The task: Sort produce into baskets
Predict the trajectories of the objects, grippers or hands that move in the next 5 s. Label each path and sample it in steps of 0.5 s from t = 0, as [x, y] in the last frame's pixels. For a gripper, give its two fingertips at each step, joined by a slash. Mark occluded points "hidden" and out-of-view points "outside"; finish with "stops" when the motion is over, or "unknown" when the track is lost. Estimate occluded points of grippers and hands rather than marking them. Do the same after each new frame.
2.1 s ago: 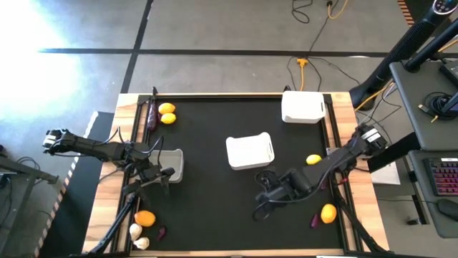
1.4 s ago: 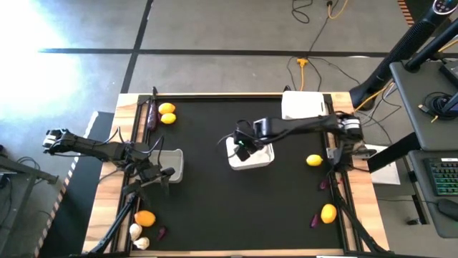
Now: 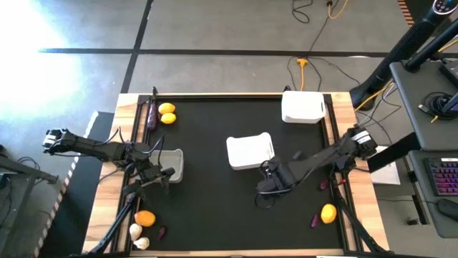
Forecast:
right gripper: [270, 176]/[279, 165] [298, 176]/[301, 161] [308, 173]/[308, 156] [310, 173]/[310, 156] [304, 173]/[305, 155] [297, 172]/[298, 155] [276, 164]/[277, 148] [274, 169]/[275, 154] [293, 185]/[292, 169] [301, 190]/[296, 175] [292, 186]/[289, 170]

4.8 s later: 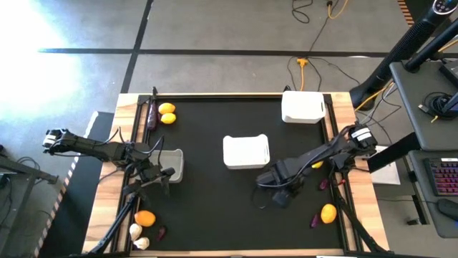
small yellow lemon: [317, 161] [317, 161] [317, 161] [317, 161] [317, 161] [317, 161] [317, 161] [315, 161] [311, 161] [306, 161] [299, 157]
right gripper: [297, 191]/[292, 176] [286, 179]/[285, 163] [292, 169]/[292, 153] [315, 171]/[315, 153] [317, 170]/[316, 153] [316, 168]/[317, 153] [314, 167]/[319, 153] [312, 166]/[318, 153] [307, 166]/[314, 153] [302, 166]/[311, 153] [295, 161]/[304, 150]

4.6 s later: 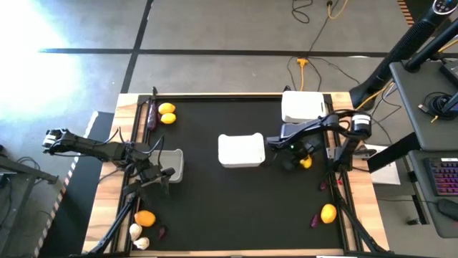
small yellow lemon: [306, 161] [298, 156] [290, 150] [292, 150] [299, 145] [306, 139] hidden hidden hidden [310, 104] [310, 104]
right gripper: [301, 166]/[310, 153] [294, 160]/[303, 149] [286, 154]/[296, 144] [288, 155]/[298, 145] [296, 150]/[305, 140] [302, 144]/[311, 133] [301, 113]/[308, 103] [303, 102]/[309, 92] [296, 114]/[300, 100] [289, 127]/[291, 107] [298, 153]/[304, 138]

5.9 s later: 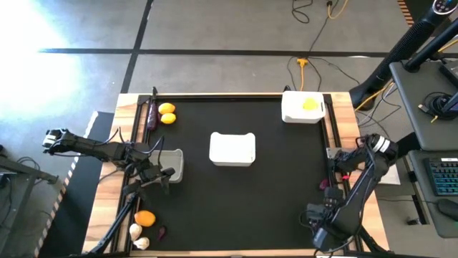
large yellow lemon: hidden [328, 211] [330, 209] [317, 189] [301, 120] [301, 105] [297, 107] [292, 110] [291, 110] [291, 110] hidden
left gripper: [167, 196]/[148, 204] [167, 196]/[148, 204] [167, 196]/[148, 204] [167, 196]/[148, 204] [167, 196]/[148, 204] [167, 196]/[148, 204] [167, 196]/[148, 204] [167, 196]/[148, 204] [165, 189]/[146, 199] [163, 180]/[144, 194] [168, 169]/[153, 184]
right gripper: [321, 209]/[336, 205] [321, 208]/[337, 206] [322, 206]/[338, 205] [310, 187]/[324, 183] [296, 124]/[307, 115] [297, 110]/[306, 98] [287, 118]/[294, 106] [277, 127]/[282, 114] [268, 125]/[272, 111] [258, 121]/[264, 106] [251, 123]/[256, 108]

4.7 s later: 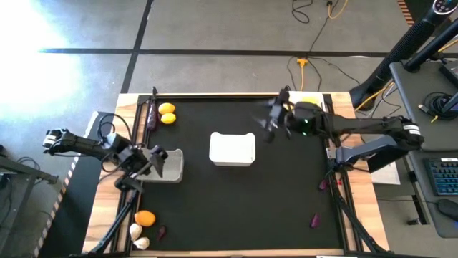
white garlic bulb: [142, 244] [142, 244] [142, 244] [142, 244] [142, 244] [142, 244] [142, 244] [142, 244] [142, 243] [156, 221] [191, 171]
left gripper: [162, 177]/[143, 192] [172, 163]/[160, 178] [183, 149]/[177, 164] [194, 135]/[194, 150] [175, 186]/[157, 193] [169, 228]/[153, 236] [154, 239]/[139, 245] [150, 238]/[138, 246] [148, 237]/[138, 245] [161, 217]/[153, 225] [195, 167]/[190, 176]
right gripper: [254, 120]/[260, 104] [249, 125]/[254, 110] [244, 130]/[247, 116] [239, 135]/[240, 122] [242, 137]/[243, 124] [241, 139]/[242, 126] [241, 140]/[242, 128] [241, 142]/[242, 131] [240, 143]/[242, 132] [245, 141]/[246, 130] [257, 138]/[258, 124]

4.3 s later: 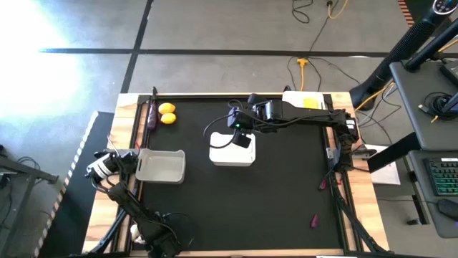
orange citrus fruit: hidden hidden [167, 211] [169, 216] [172, 222] stops
white garlic bulb: [142, 241] [177, 191] [211, 141] [234, 135] [242, 148] [243, 148] [243, 148] [243, 148] hidden hidden hidden
left gripper: [147, 237]/[138, 244] [181, 187]/[175, 196] [215, 137]/[213, 147] [232, 128]/[227, 137] [234, 140]/[225, 148] [214, 156]/[203, 163] [173, 201]/[159, 205] [152, 223]/[138, 226] [147, 227]/[134, 231] [145, 228]/[133, 233] [144, 229]/[132, 232]
right gripper: [240, 143]/[242, 132] [252, 139]/[253, 126] [264, 135]/[265, 121] [273, 136]/[276, 122] [276, 139]/[281, 126] [274, 140]/[279, 128] [261, 135]/[266, 124] [246, 139]/[251, 129] [239, 141]/[245, 131] [236, 141]/[242, 132] [235, 142]/[241, 133]

